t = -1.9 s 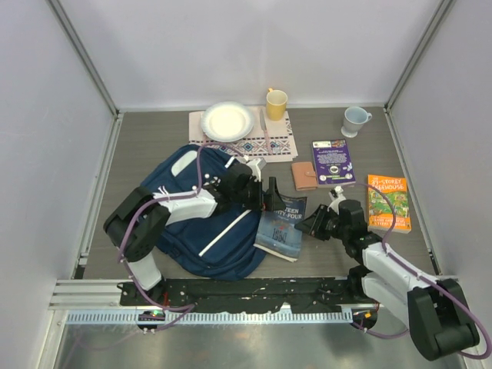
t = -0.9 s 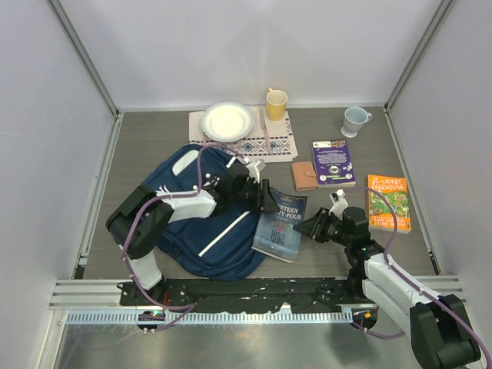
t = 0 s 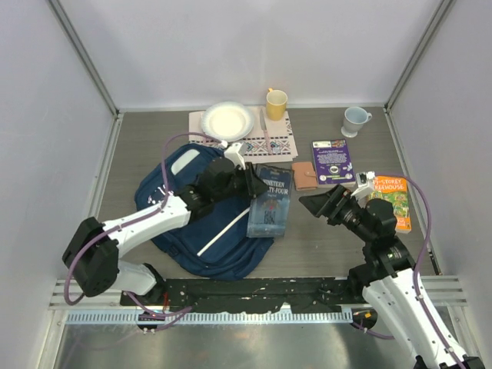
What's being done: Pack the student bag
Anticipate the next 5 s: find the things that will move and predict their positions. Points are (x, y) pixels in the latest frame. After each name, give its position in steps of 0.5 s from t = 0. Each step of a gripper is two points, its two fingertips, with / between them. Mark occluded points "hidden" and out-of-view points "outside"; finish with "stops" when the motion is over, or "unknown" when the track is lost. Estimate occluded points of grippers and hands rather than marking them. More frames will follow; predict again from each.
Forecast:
dark blue Nineteen Eighty-Four book: (270, 201) (271, 166) (268, 158) (267, 160) (266, 166) (265, 163) (264, 162) (263, 168) (283, 176) (311, 182) (327, 191)
robot's left gripper: (264, 187)/(267, 187) (260, 153)/(263, 152) (256, 148)/(258, 146) (252, 152)/(254, 150) (253, 158)/(254, 156) (251, 156)/(252, 154) (248, 158)/(250, 156) (246, 165)/(247, 163) (246, 174)/(247, 172) (231, 208)/(251, 206) (231, 231)/(255, 241)
robot's right gripper: (300, 199)/(312, 204) (286, 201)/(291, 211) (274, 201)/(278, 211) (279, 200)/(280, 208) (272, 194)/(274, 205) (281, 185)/(279, 195) (283, 183)/(281, 190) (280, 183)/(279, 188) (278, 187)/(277, 189) (314, 189)/(315, 191) (331, 203)/(333, 206)

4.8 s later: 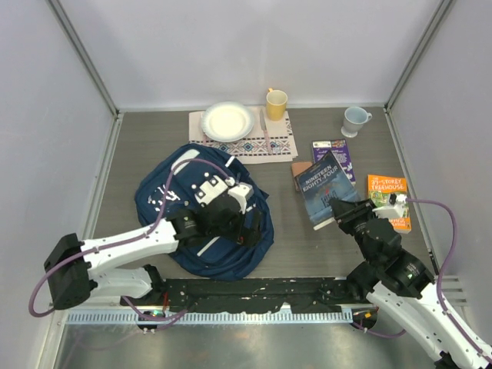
dark blue Nineteen Eighty-Four book: (327, 190) (325, 195) (322, 200) (321, 201) (314, 208) (309, 208) (309, 202) (290, 206) (264, 213) (249, 212) hidden
navy blue backpack: (205, 212) (205, 212) (205, 212) (205, 212) (209, 206) (208, 206) (207, 205) (206, 204) stops
robot's left gripper: (238, 227)/(260, 236) (227, 225)/(247, 234) (233, 232)/(248, 240) (242, 237)/(242, 237) (239, 207)/(239, 207) (228, 201)/(228, 201) (228, 200)/(228, 200) (222, 193)/(222, 193) stops
robot's right gripper: (330, 200)/(333, 203) (328, 205)/(331, 208) (324, 209)/(327, 211) (324, 209)/(327, 212) (318, 215)/(321, 217) (313, 216)/(316, 218) (325, 209)/(327, 210) (294, 219)/(296, 221) (276, 214)/(278, 216) (249, 213)/(251, 215) (240, 205)/(242, 207)

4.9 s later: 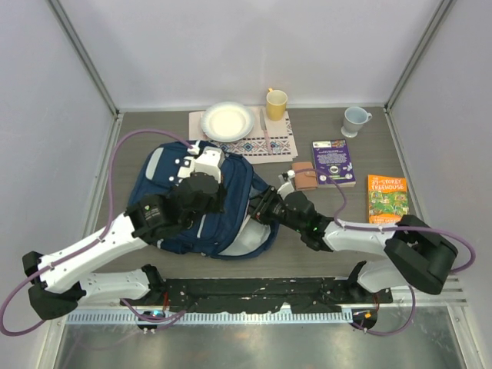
navy blue backpack: (204, 201) (207, 204) (209, 208) (210, 210) (210, 210) (210, 211) (209, 211) (208, 212) stops
robot's left gripper: (226, 192)/(226, 192) (218, 191)/(218, 191) (227, 196)/(227, 196) (230, 197)/(230, 197) (228, 198)/(228, 198) (227, 199)/(227, 199) (227, 199)/(227, 199) (224, 202)/(224, 202) (219, 198)/(241, 202) (230, 186)/(255, 192) (232, 188)/(256, 194)
robot's right gripper: (237, 205)/(239, 207) (258, 204)/(260, 205) (245, 213)/(247, 215) (222, 209)/(224, 211) (217, 214)/(221, 217) (227, 215)/(237, 219) (225, 220)/(227, 221) (240, 215)/(252, 219) (302, 183)/(321, 193) (347, 161)/(363, 176) (342, 155)/(356, 165)

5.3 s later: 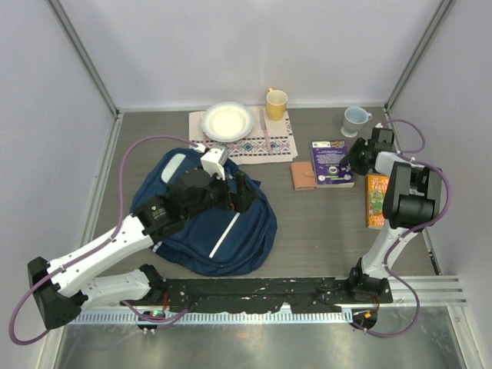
purple book: (333, 164) (327, 164) (326, 164) (325, 164) (327, 166) (329, 167) (328, 167) (329, 167) (332, 169) (332, 172) (333, 174)
brown leather wallet: (303, 176) (295, 172) (294, 172) (292, 171) (292, 171) (292, 171) (292, 171) (292, 171) (292, 171) (292, 174) (293, 177)
robot's left gripper: (232, 189)/(256, 195) (235, 190)/(259, 195) (238, 191)/(261, 196) (241, 192)/(264, 197) (255, 183)/(278, 190) (299, 161)/(321, 167) (304, 158)/(323, 158) (312, 159)/(329, 156) (316, 166)/(333, 162) (318, 169)/(329, 166) (319, 170)/(327, 168)
robot's right gripper: (341, 162)/(350, 168) (343, 164)/(344, 165) (338, 165)/(346, 171) (343, 170)/(343, 170) (347, 185)/(347, 185) (347, 172)/(361, 185) (345, 167)/(358, 181) (342, 169)/(353, 182) (338, 168)/(348, 179) (343, 175)/(348, 181) (342, 175)/(344, 178)

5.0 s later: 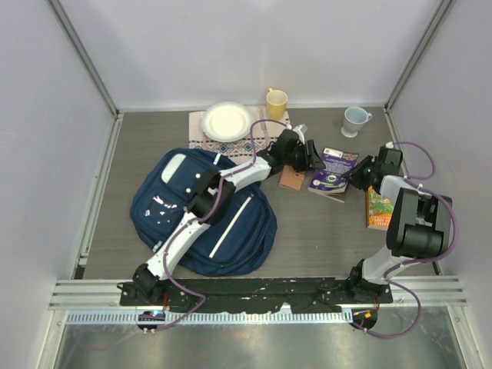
purple book: (333, 174) (326, 170) (318, 166) (301, 172) (283, 177) (271, 171) (260, 165) (258, 162) (261, 160) (266, 161) (272, 162)
robot's left gripper: (319, 171)/(327, 168) (319, 176)/(337, 172) (288, 148)/(304, 146) (270, 162)/(284, 161) (271, 159)/(278, 158) (266, 165)/(268, 165) (244, 156)/(247, 156) (244, 148)/(247, 147) (246, 148)/(248, 146) (243, 151)/(245, 149) (242, 153)/(243, 151)
robot's right gripper: (342, 176)/(344, 178) (348, 170)/(348, 171) (336, 164)/(337, 164) (315, 173)/(315, 174) (298, 180)/(298, 180) (295, 180)/(297, 182) (302, 184)/(313, 192) (276, 192)/(281, 201) (271, 177)/(272, 188) (277, 176)/(276, 182) (276, 174)/(275, 178)

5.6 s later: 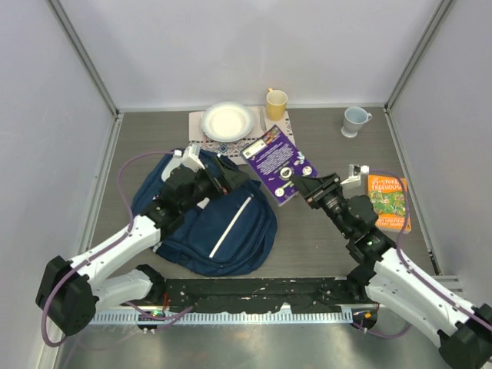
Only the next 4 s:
purple book: (279, 165) (309, 170) (314, 179) (317, 183) (314, 191) (288, 207) (261, 213) (230, 219) hidden
robot's left gripper: (231, 184)/(246, 175) (236, 218)/(261, 225) (228, 227)/(252, 237) (239, 233)/(244, 235) (239, 222)/(239, 222) (225, 200)/(225, 200) (218, 198)/(218, 198) stops
robot's right gripper: (292, 176)/(293, 178) (322, 187)/(325, 190) (322, 191)/(326, 194) (321, 191)/(325, 194) (322, 198)/(326, 201) (300, 212)/(303, 214) (275, 218)/(277, 220) (243, 223)/(246, 225) (216, 207)/(219, 209)

